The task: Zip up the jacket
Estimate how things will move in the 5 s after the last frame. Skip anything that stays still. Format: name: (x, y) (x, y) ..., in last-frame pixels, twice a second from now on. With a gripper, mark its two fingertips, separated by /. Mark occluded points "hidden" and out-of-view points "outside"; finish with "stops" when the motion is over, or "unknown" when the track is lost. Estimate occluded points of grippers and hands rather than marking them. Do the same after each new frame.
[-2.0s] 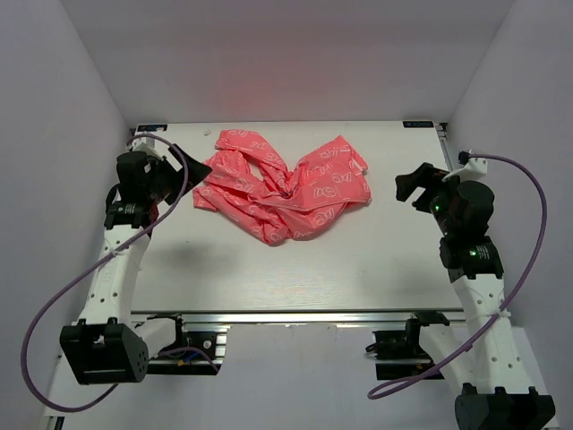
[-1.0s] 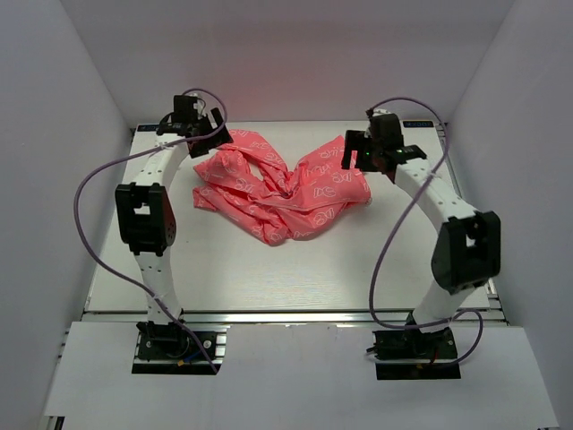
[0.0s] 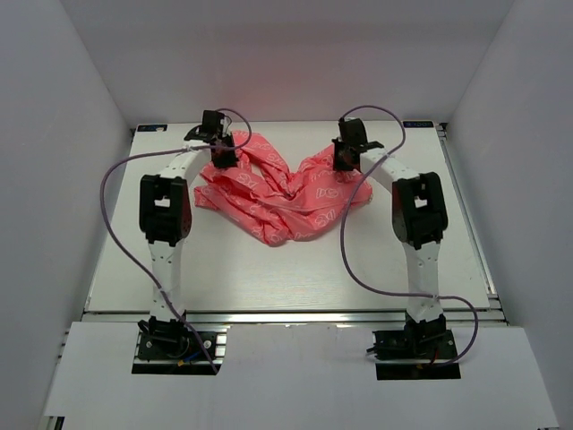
pink patterned hooded jacket: (282, 190) (288, 174) (292, 210) (293, 231) (292, 235) (294, 230) (302, 218) (303, 216) (303, 216) (303, 210) (304, 203)
robot's left gripper: (236, 165)/(236, 165) (184, 110)/(184, 110) (170, 92)/(170, 92) (227, 156)/(244, 144) (204, 177)/(227, 159) (239, 222)/(263, 211) (253, 200)/(275, 189) (223, 210)/(247, 197) (233, 220)/(245, 214) (238, 214)/(238, 214) (253, 157)/(253, 157)
robot's right gripper: (338, 166)/(338, 166) (422, 109)/(422, 109) (469, 122)/(469, 122) (375, 191)/(400, 201) (341, 217)/(368, 221) (348, 235)/(372, 243) (357, 202)/(380, 210) (280, 261)/(304, 246) (268, 317)/(284, 298) (276, 301)/(276, 301) (332, 210)/(332, 210)

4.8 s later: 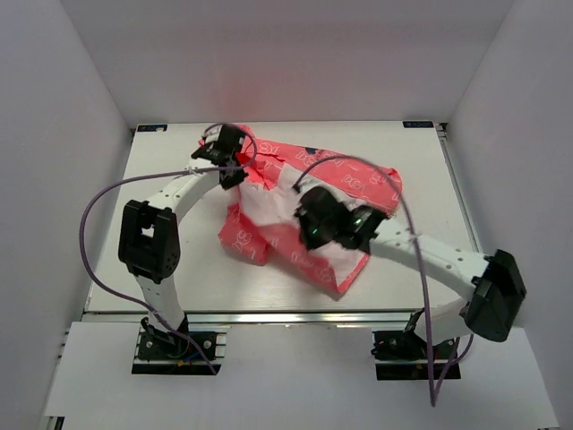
pink patterned hooded jacket: (303, 205) (306, 200) (309, 197) (305, 196) (299, 195) (296, 195) (294, 195) (292, 196) stops
robot's left gripper: (237, 182)/(237, 182) (264, 164)/(286, 155) (258, 184)/(285, 175) (251, 212)/(276, 204) (253, 170)/(277, 165) (264, 201)/(290, 198) (255, 245)/(281, 241) (243, 244)/(269, 235) (225, 249)/(252, 242) stops
robot's right gripper: (300, 240)/(300, 240) (363, 200)/(375, 202) (356, 159)/(381, 160) (359, 216)/(382, 219) (329, 253)/(352, 252) (327, 250)/(349, 245) (343, 260)/(343, 260) (341, 258)/(341, 258) (333, 280)/(348, 277) (328, 266)/(344, 262) (329, 271)/(343, 266)

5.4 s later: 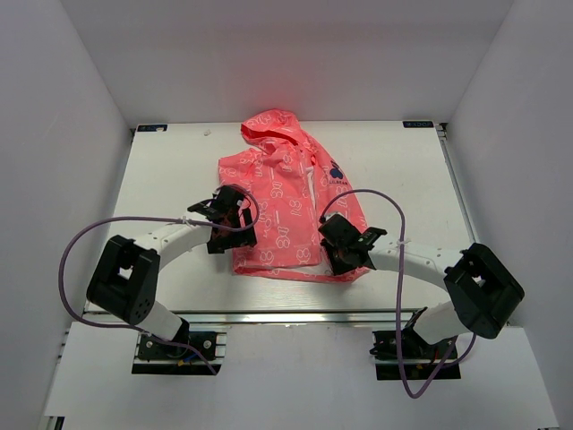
pink patterned hooded jacket: (290, 199) (290, 199) (291, 199) (290, 199) (290, 199) (290, 199) (290, 199) (289, 199) (291, 199) (293, 202) (295, 210)
robot's left gripper: (224, 251)/(252, 244) (254, 241)/(282, 239) (289, 252)/(317, 254) (294, 252)/(319, 253) (297, 252)/(312, 252) (292, 254)/(308, 255) (298, 255)/(301, 255) (296, 261)/(304, 262) (301, 262)/(301, 262) (310, 241)/(310, 241) (318, 242)/(318, 242)
robot's right gripper: (333, 270)/(338, 268) (333, 266)/(333, 266) (343, 261)/(343, 261) (343, 264)/(343, 264) (346, 267)/(346, 267) (348, 267)/(348, 267) (349, 267)/(349, 267) (349, 267)/(349, 267) (347, 267)/(347, 267) (329, 242)/(329, 242) (319, 241)/(319, 241)

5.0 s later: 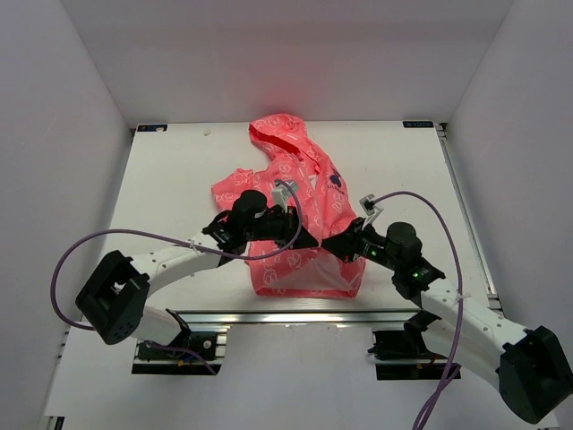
robot's left gripper: (318, 243)/(318, 243) (319, 230)/(319, 230) (308, 194)/(308, 194) (310, 198)/(310, 198) (304, 201)/(304, 201) (300, 197)/(300, 197) (305, 201)/(305, 201) (307, 205)/(307, 205) (311, 209)/(311, 209) stops
robot's right gripper: (319, 242)/(319, 242) (329, 227)/(329, 227) (320, 219)/(320, 219) (310, 202)/(310, 202) (315, 170)/(315, 170) (331, 190)/(331, 190) (318, 205)/(318, 205) stops

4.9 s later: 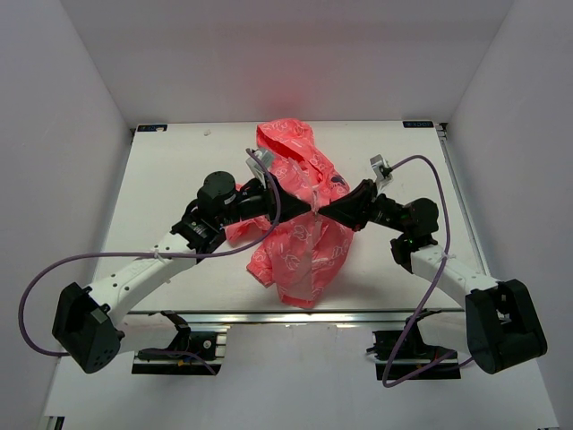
robot's left gripper: (311, 206)/(311, 206) (312, 206)/(312, 206) (312, 207)/(312, 207) (312, 209)/(312, 209) (313, 211)/(313, 211) (314, 214)/(314, 214) (311, 202)/(311, 202) (315, 194)/(315, 194) (317, 195)/(317, 195) (318, 194)/(318, 194) (318, 200)/(318, 200)
robot's right gripper: (318, 209)/(318, 209) (319, 207)/(319, 207) (319, 208)/(319, 208) (320, 205)/(320, 205) (320, 206)/(320, 206) (322, 204)/(322, 204) (334, 185)/(334, 185) (331, 192)/(331, 192) (327, 195)/(327, 195) stops

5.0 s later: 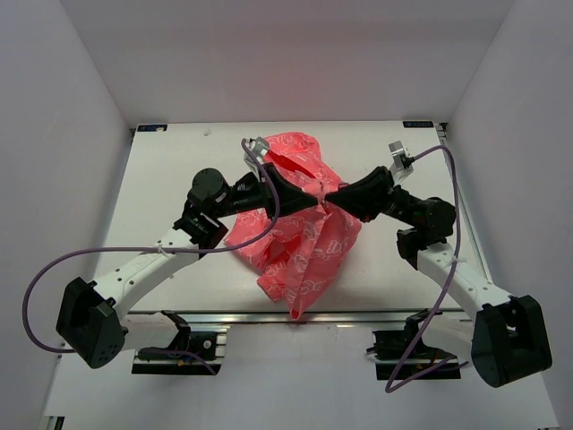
pink patterned hooded jacket: (298, 222) (298, 222) (297, 222) (300, 225) (305, 231) (314, 240) stops
robot's left gripper: (318, 200)/(318, 200) (316, 199)/(316, 199) (316, 200)/(316, 200) (316, 208)/(316, 208) (315, 225)/(315, 225) (313, 263)/(313, 263) (315, 261)/(315, 261) (314, 266)/(314, 266) stops
robot's right gripper: (326, 194)/(326, 194) (325, 193)/(325, 193) (325, 187)/(325, 187) (321, 185)/(321, 185) (319, 203)/(319, 203) (327, 209)/(341, 205) (322, 267)/(335, 254) (308, 285)/(319, 277) (307, 278)/(317, 271) (310, 276)/(318, 270) (312, 276)/(320, 270)

